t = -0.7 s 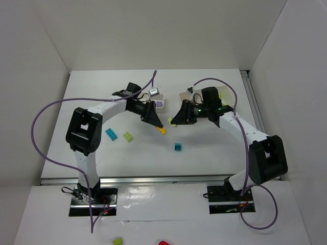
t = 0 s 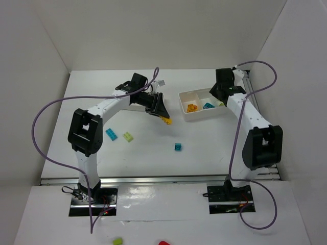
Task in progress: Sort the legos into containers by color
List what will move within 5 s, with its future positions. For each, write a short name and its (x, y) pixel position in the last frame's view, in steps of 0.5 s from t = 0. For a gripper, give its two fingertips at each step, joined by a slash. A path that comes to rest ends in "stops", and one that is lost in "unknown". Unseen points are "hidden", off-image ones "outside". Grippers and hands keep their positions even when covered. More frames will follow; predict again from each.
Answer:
yellow-orange long brick: (166, 120) (177, 107) (185, 100) (186, 101) (186, 106) (186, 106) (186, 106) (186, 106) (186, 106) hidden (186, 106)
teal square brick: (178, 147) (178, 147) (178, 147) (178, 147) (178, 147) (178, 147) hidden hidden (206, 99) stops
robot's left gripper: (165, 117)/(168, 117) (176, 104)/(180, 104) (183, 97)/(186, 97) (183, 95)/(194, 94) (170, 86)/(183, 86) (135, 98)/(150, 97) (131, 100)/(147, 99) (113, 118)/(128, 114) (98, 133)/(112, 125) (102, 140)/(114, 133) (102, 135)/(106, 133)
robot's right gripper: (215, 92)/(220, 95) (224, 90)/(229, 93) (221, 86)/(232, 93) (223, 92)/(236, 100) (177, 129)/(193, 130) (172, 149)/(185, 148) (177, 134)/(183, 134) (208, 94)/(214, 96) (198, 92)/(211, 96) (139, 128)/(152, 120) (127, 137)/(139, 128)

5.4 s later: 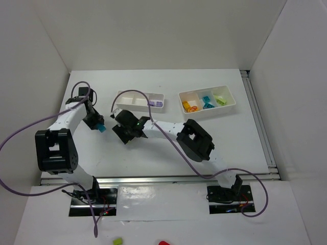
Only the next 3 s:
teal long brick: (101, 127) (109, 117) (151, 105) (183, 93) (203, 95) (212, 100) (207, 102)
robot's left gripper: (97, 128)/(101, 125) (103, 117)/(107, 114) (148, 103)/(153, 102) (183, 92)/(187, 92) (203, 96)/(206, 95) (208, 96)/(216, 94) (205, 95)/(215, 93)
robot's right gripper: (123, 140)/(130, 134) (157, 109)/(162, 108) (215, 94)/(221, 96) (221, 90)/(234, 98) (231, 89)/(244, 100) (232, 96)/(246, 107) (232, 96)/(246, 108)

